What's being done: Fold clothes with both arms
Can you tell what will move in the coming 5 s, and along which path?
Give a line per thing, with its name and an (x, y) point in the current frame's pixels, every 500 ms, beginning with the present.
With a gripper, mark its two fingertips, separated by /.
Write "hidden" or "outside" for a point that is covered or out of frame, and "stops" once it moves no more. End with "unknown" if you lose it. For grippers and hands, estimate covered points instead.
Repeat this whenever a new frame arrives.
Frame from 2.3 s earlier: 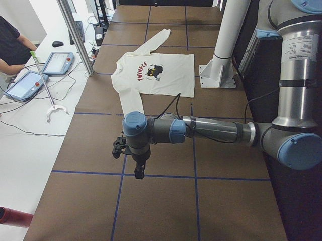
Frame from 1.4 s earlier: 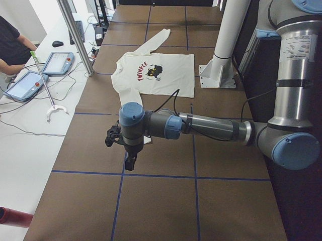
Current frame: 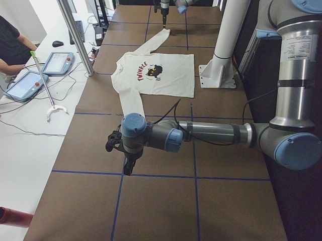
robot's right gripper: (164, 27)/(164, 23) (166, 30)/(165, 25) (167, 31)/(167, 27) (168, 32)/(168, 28) (168, 32)/(168, 30) (168, 30)/(168, 30) (163, 29)/(163, 29) (149, 32)/(149, 32) (141, 41)/(141, 41) (152, 59)/(152, 59) (156, 65)/(156, 65)

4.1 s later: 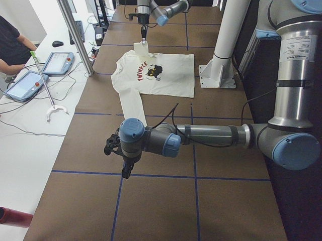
robot's left gripper: (128, 175)/(136, 158) (128, 178)/(136, 160) (128, 178)/(136, 160) (128, 178)/(135, 161) (127, 177)/(134, 160) (124, 173)/(131, 156) (124, 163)/(127, 147) (133, 153)/(132, 138) (140, 147)/(138, 133) (140, 147)/(139, 134) (139, 149)/(138, 136)
robot's right gripper: (144, 45)/(144, 45) (154, 61)/(154, 61) (155, 67)/(155, 67) (157, 72)/(157, 72) (165, 82)/(162, 79) (162, 80)/(159, 75) (149, 60)/(149, 55) (144, 43)/(144, 37) (142, 31)/(142, 26) stops

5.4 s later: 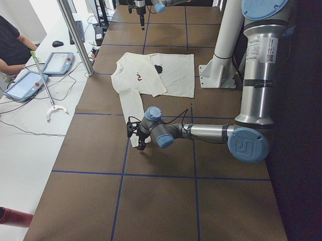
cream long-sleeved shirt: (148, 83) (148, 83) (148, 83) (148, 83) (148, 82) (148, 82) (149, 80) (151, 77) (152, 75) stops
robot's left gripper: (139, 149)/(138, 136) (140, 149)/(139, 137) (141, 149)/(140, 138) (141, 147)/(140, 139) (141, 145)/(140, 139) (140, 139)/(140, 138) (137, 122)/(137, 121) (135, 88)/(135, 88) (142, 55)/(142, 55) (155, 43)/(155, 42) (156, 43)/(156, 43)
robot's right gripper: (143, 30)/(143, 25) (143, 30)/(143, 25) (143, 30)/(143, 25) (143, 30)/(143, 25) (143, 30)/(143, 25) (143, 30)/(143, 25) (144, 29)/(144, 25) (148, 26)/(148, 21) (151, 24)/(151, 19) stops

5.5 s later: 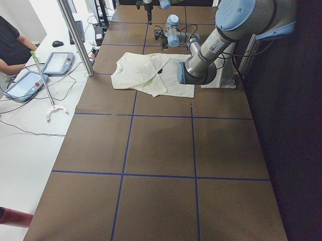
robot's left gripper: (162, 50)/(162, 46) (164, 51)/(163, 42) (160, 61)/(160, 51) (161, 78)/(162, 69) (166, 83)/(168, 74) (167, 84)/(168, 74) (167, 83)/(168, 74) (167, 83)/(168, 73) (167, 82)/(168, 73) (167, 83)/(168, 73) (179, 85)/(176, 76)
robot's right gripper: (151, 24)/(151, 19) (150, 24)/(150, 19) (155, 30)/(155, 25) (167, 44)/(168, 39) (184, 55)/(185, 50) (188, 56)/(190, 51) (189, 57)/(190, 51) (190, 58)/(191, 53) (191, 56)/(192, 56) stops

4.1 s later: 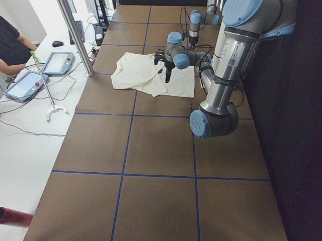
robot's left gripper: (167, 83)/(168, 73) (169, 83)/(169, 74) (182, 86)/(180, 77) (188, 93)/(186, 87) (190, 98)/(188, 92) (190, 98)/(188, 92) (190, 98)/(188, 93) (190, 98)/(189, 94) stops

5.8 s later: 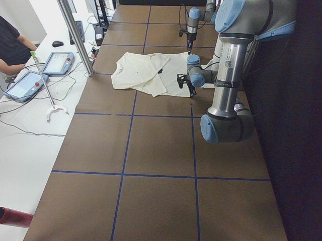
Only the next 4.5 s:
cream long-sleeved shirt: (153, 74) (156, 73) (158, 72) (159, 73) (161, 74) (162, 75) (158, 76) (155, 76) (153, 76) (151, 76)
robot's left gripper: (192, 97)/(191, 96) (192, 93)/(192, 93) (201, 83)/(200, 83) (210, 80)/(210, 80) (210, 79)/(210, 79) (194, 78)/(194, 78) (181, 78)/(181, 78) (172, 79)/(172, 79) (152, 82)/(152, 82) (142, 90)/(142, 90)
robot's right gripper: (189, 54)/(189, 54) (189, 54)/(189, 54) (193, 49)/(193, 49) (199, 43)/(199, 43) (198, 42)/(198, 42) (185, 42)/(185, 42) (169, 41)/(169, 41) (161, 39)/(161, 39) (151, 41)/(151, 41) (144, 45)/(144, 45)

